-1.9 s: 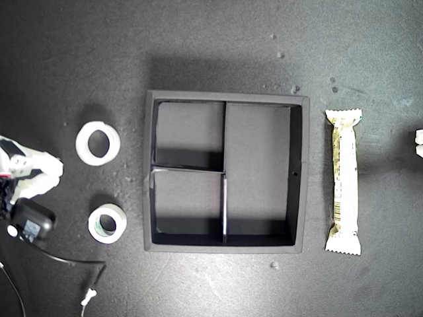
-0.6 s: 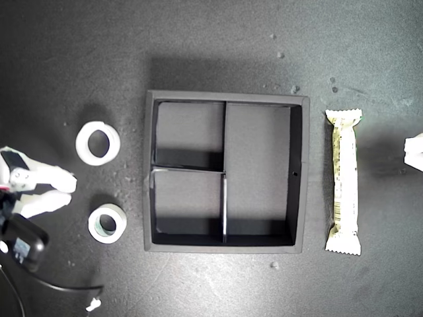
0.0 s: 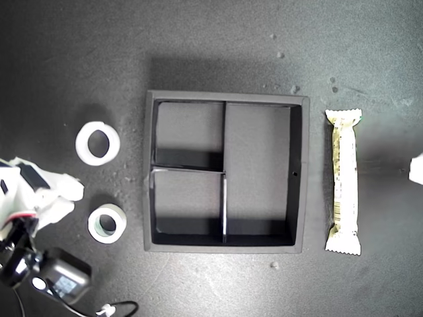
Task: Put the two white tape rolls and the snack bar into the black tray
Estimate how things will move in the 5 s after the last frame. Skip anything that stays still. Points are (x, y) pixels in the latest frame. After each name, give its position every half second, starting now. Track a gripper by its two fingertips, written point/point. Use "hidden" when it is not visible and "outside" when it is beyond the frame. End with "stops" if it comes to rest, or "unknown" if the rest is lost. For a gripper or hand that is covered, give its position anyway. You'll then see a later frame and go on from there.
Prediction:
thin white tape roll: (98, 143) (98, 143) (98, 143) (98, 143) (95, 141) (91, 142) (87, 147) (108, 166) (156, 144) (190, 127) (195, 115)
yellow-green wrapped snack bar: (344, 182) (344, 182) (344, 182) (344, 182) (344, 182) (346, 181) (348, 181) (352, 183) (295, 220) (274, 225) (276, 211)
robot's left gripper: (73, 202)/(75, 198) (76, 186)/(79, 179) (84, 174)/(90, 161) (86, 167)/(92, 152) (84, 162)/(90, 147) (91, 159)/(92, 156) (82, 167)/(82, 165) (108, 185)/(109, 183) (151, 171)/(152, 169) (175, 148)/(176, 146) (186, 135)/(187, 133)
robot's right gripper: (411, 177)/(411, 177) outside outside (413, 207)/(412, 206) (384, 219)/(371, 213) (363, 203)/(346, 195) (351, 187)/(335, 178) (349, 186)/(345, 183) (307, 236)/(303, 237) (264, 235)/(260, 235) (269, 208)/(265, 208)

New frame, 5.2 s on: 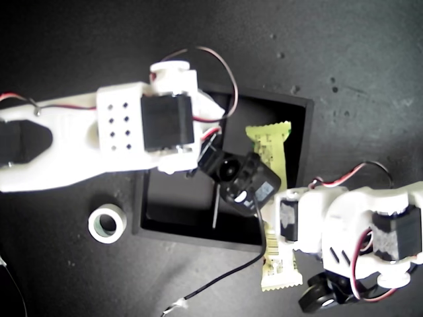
white tape roll with green core: (107, 224) (107, 224) (107, 224) (107, 224) (107, 224) (107, 224) (108, 221) (110, 224) (111, 228) (131, 218) (156, 205)
yellow-green wrapped snack bar: (276, 206) (240, 177) stops
robot's left gripper: (181, 135)/(185, 128) (172, 142)/(184, 121) (94, 234)/(104, 213) (86, 244)/(93, 226) (103, 252)/(110, 236) (104, 251)/(111, 236) (101, 247)/(107, 231) (105, 233)/(106, 231) (99, 237)/(100, 235) (164, 225)/(165, 223) (178, 222)/(179, 221)
robot's right gripper: (268, 205)/(259, 205) (285, 210)/(262, 209) (376, 209)/(373, 208) outside outside outside outside outside outside (410, 171)/(410, 171) (406, 176)/(406, 175)

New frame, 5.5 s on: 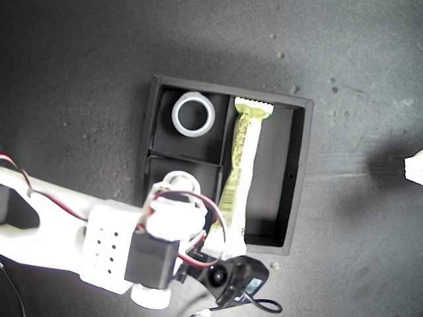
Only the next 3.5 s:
white tape roll with green core: (180, 191) (184, 193) (189, 193) stops
robot's left gripper: (167, 214)/(175, 198) (167, 218)/(175, 202) (167, 219)/(182, 188) (64, 187)/(69, 168) (41, 169)/(41, 169) (51, 166)/(51, 166) stops
robot's right gripper: (406, 177)/(406, 176) (406, 177)/(406, 176) (406, 177)/(406, 176) (409, 173)/(408, 173) (413, 148)/(413, 148) (417, 152)/(417, 152) stops

